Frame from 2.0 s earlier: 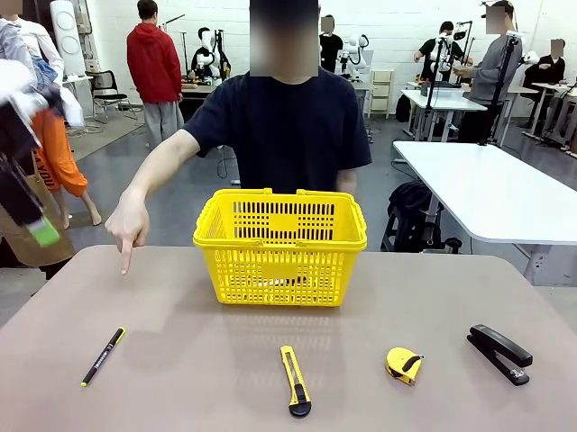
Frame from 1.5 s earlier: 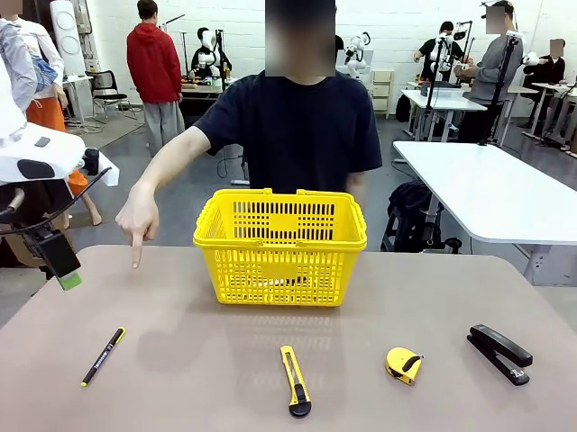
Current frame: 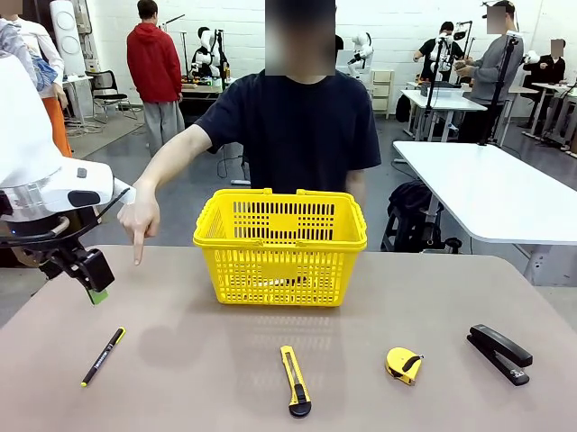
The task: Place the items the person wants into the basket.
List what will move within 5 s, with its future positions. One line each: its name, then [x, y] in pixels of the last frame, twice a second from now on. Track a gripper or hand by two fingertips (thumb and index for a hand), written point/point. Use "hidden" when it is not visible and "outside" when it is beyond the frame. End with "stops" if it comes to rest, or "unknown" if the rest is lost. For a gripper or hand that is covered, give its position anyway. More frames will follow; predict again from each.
robot's left gripper: [98, 299]/[58, 277] [108, 307]/[66, 292] [109, 340]/[70, 329] [114, 338]/[78, 326] [112, 343]/[76, 331] [127, 345]/[92, 332] [138, 332]/[100, 320] [136, 341]/[98, 329] [134, 350]/[95, 339] [113, 355]/[111, 354] [112, 354]/[112, 354]

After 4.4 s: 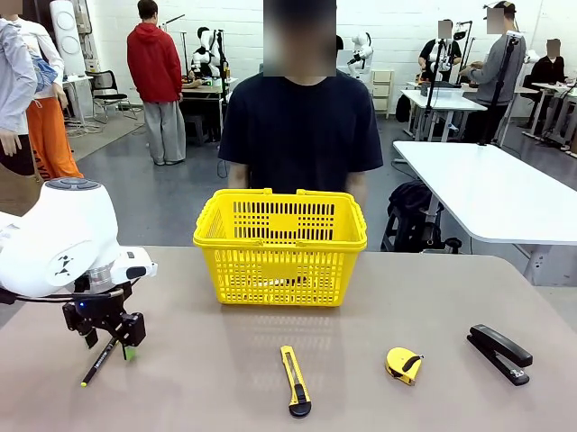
black and yellow highlighter pen: [103, 357] [103, 359] [103, 361] [102, 352] [98, 300] [94, 247] [94, 249] [171, 232] [239, 217] [257, 217] [257, 220]
robot's left gripper: [118, 356]/[105, 353] [113, 354]/[110, 354] [113, 356]/[108, 354] [109, 356]/[105, 354] [99, 285]/[95, 283] [105, 246]/[101, 244] [105, 246]/[101, 244] [150, 234]/[147, 231] [261, 219]/[259, 216] [265, 219]/[264, 217] [263, 223]/[263, 220]

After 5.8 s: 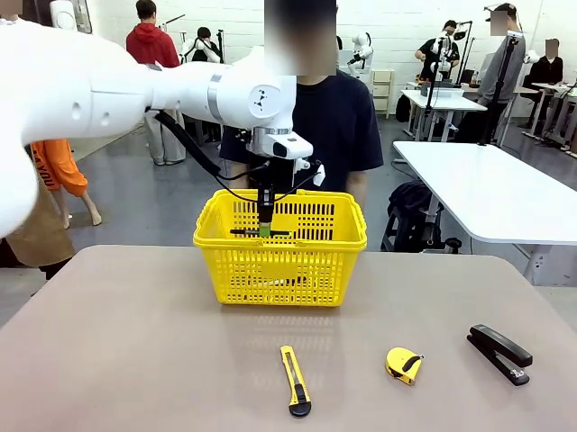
black and yellow highlighter pen: [260, 232] [264, 242] [270, 245] [273, 280] [274, 295] stops
robot's left gripper: [265, 236]/[265, 234] [270, 248]/[270, 246] [273, 250]/[273, 248] [280, 248]/[280, 232] [280, 248]/[280, 234] [279, 243]/[279, 226] [240, 182]/[235, 163] [152, 202]/[139, 182] [153, 213]/[139, 195] [149, 211]/[134, 193] [148, 209]/[134, 191]

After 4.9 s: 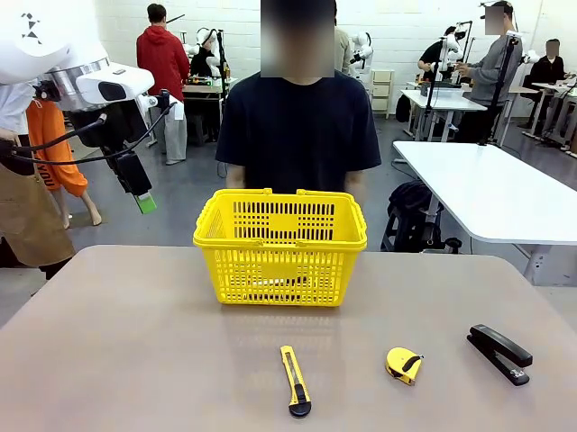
hand on the right: outside outside outside outside outside [373, 134]/[380, 136] [398, 238]/[406, 248] [393, 264]/[400, 288] [389, 260]/[397, 284] [386, 257]/[394, 280] [388, 249]/[394, 274]
robot's left gripper: [149, 211]/[134, 193] [78, 163]/[77, 149] outside outside outside stops
robot's right gripper: outside outside outside outside outside outside outside outside outside outside/[523, 286] [536, 316]/[479, 322]

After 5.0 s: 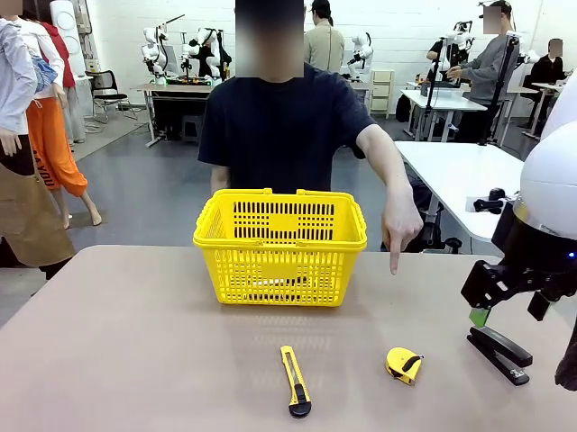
hand on the right: [388, 249]/[394, 274] [389, 246]/[396, 270] [391, 242]/[398, 266] [392, 239]/[400, 263] [390, 241]/[399, 265] [389, 244]/[398, 267] [387, 241]/[395, 260] [387, 230]/[391, 244] outside outside outside
robot's right gripper: [536, 316]/[479, 322] [534, 315]/[478, 320] [508, 325]/[456, 336] [452, 325]/[414, 351] [431, 338]/[407, 368] [416, 342]/[393, 369] [411, 349]/[390, 377] [408, 344]/[388, 372] [408, 344]/[390, 373] [409, 351]/[391, 380] [407, 358]/[394, 380]

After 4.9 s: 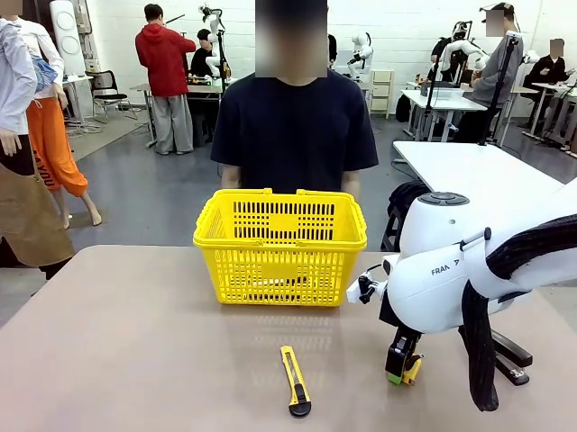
yellow tape measure: [404, 365] [404, 364] [448, 297] [452, 224] [443, 230] [440, 230] [398, 211] [345, 207] [302, 214] stops
robot's right gripper: [403, 366]/[398, 375] [403, 364]/[397, 372] [451, 297]/[425, 313] [459, 221]/[424, 232] [452, 228]/[415, 238] [452, 226]/[416, 237] [413, 213]/[379, 223] [335, 195]/[306, 201] [311, 214]/[284, 220] [309, 213]/[283, 219] [315, 218]/[289, 224]

